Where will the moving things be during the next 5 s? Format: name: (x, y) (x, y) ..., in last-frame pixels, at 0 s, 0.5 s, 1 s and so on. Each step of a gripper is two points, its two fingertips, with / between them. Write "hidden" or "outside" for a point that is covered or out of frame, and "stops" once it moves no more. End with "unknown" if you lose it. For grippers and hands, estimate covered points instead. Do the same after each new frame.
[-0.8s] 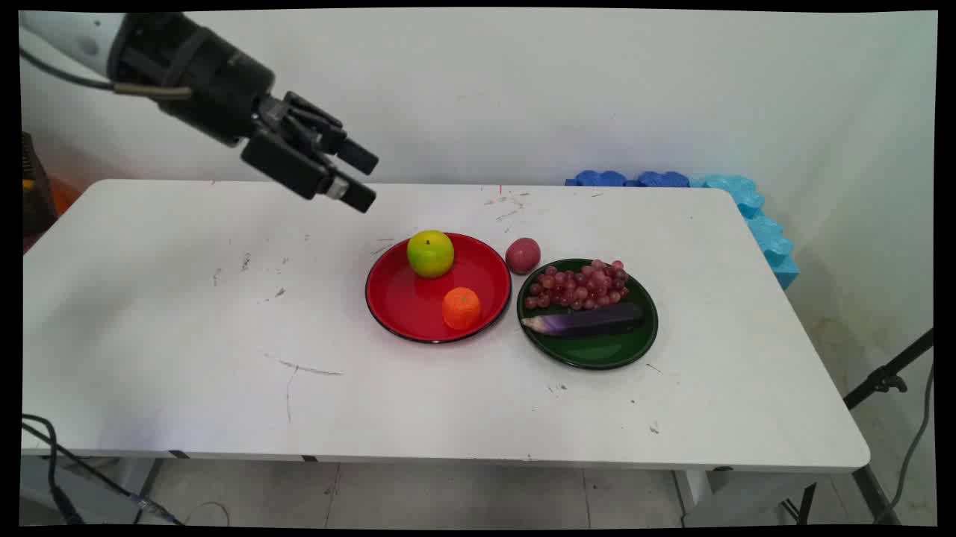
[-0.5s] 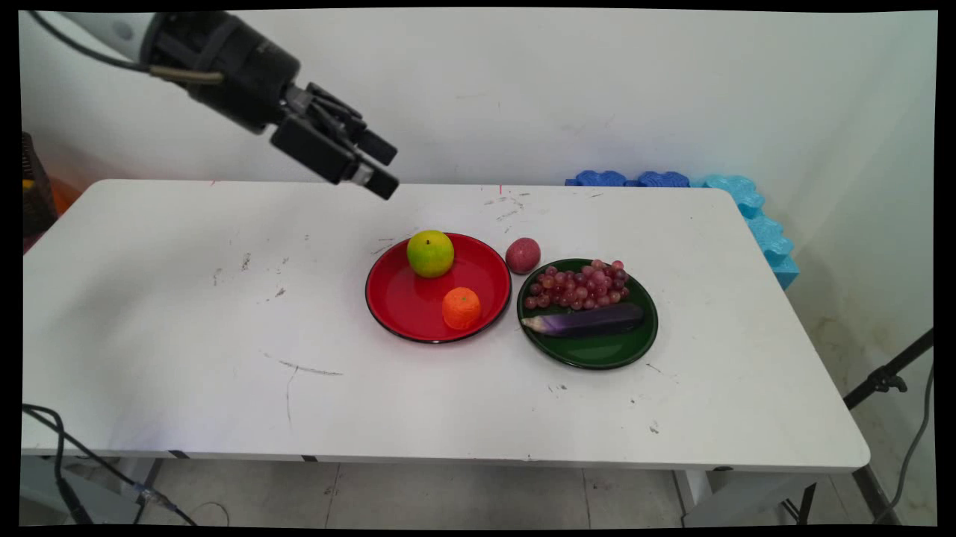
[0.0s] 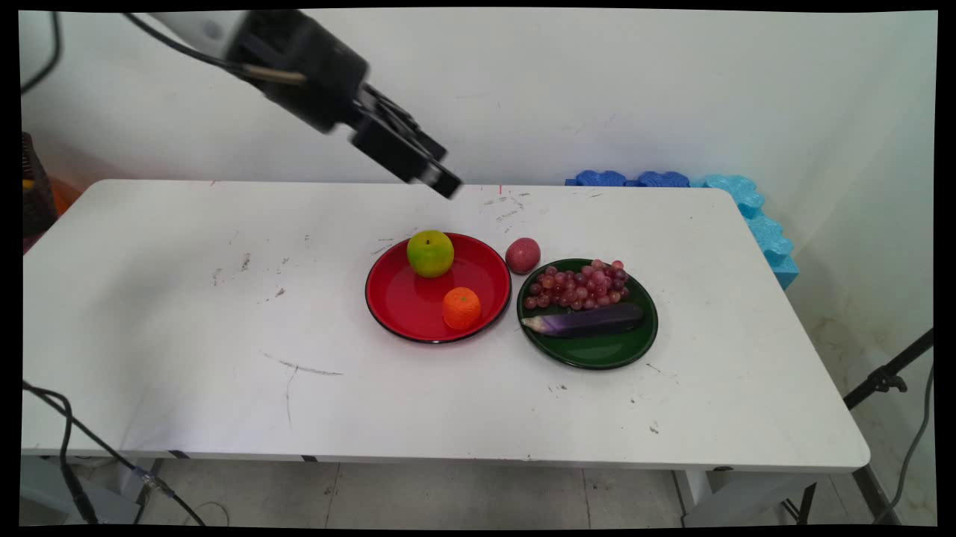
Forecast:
purple eggplant: (586, 319) (586, 319) (586, 319) (586, 319) (586, 319) (586, 320) (592, 321) (584, 312) (570, 301) (539, 317) (507, 356)
black two-finger gripper: (454, 189)/(442, 155) (531, 227)/(514, 199) (574, 277)/(559, 254) (580, 318)/(568, 289) (589, 338)/(577, 302) (593, 342)/(582, 310) (595, 336)/(585, 310) (579, 326)/(572, 301) (556, 316)/(553, 291) (514, 333)/(518, 306) (478, 374)/(487, 344)

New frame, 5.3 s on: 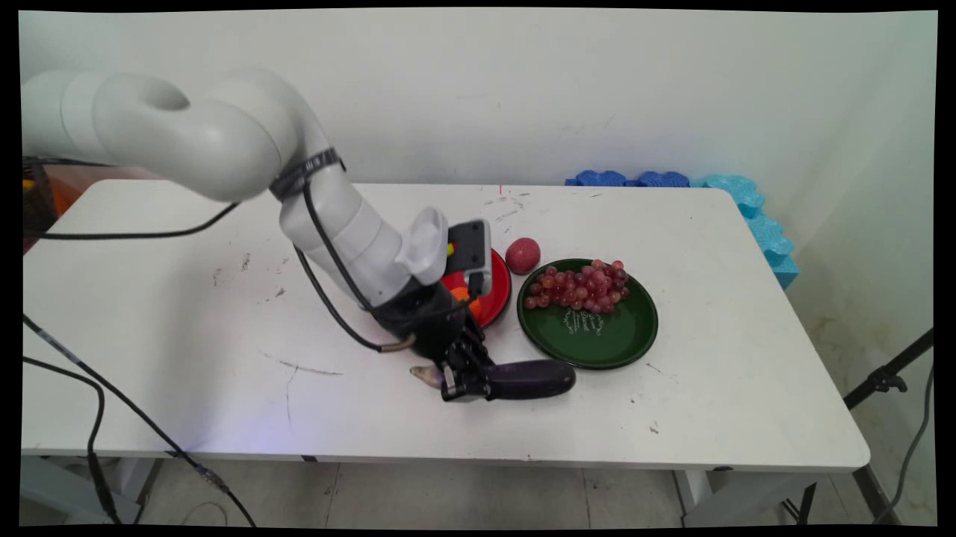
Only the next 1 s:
purple eggplant: (496, 379) (496, 392) (496, 404)
black two-finger gripper: (468, 398)/(476, 367) (470, 412)/(476, 381) (472, 424)/(476, 392)

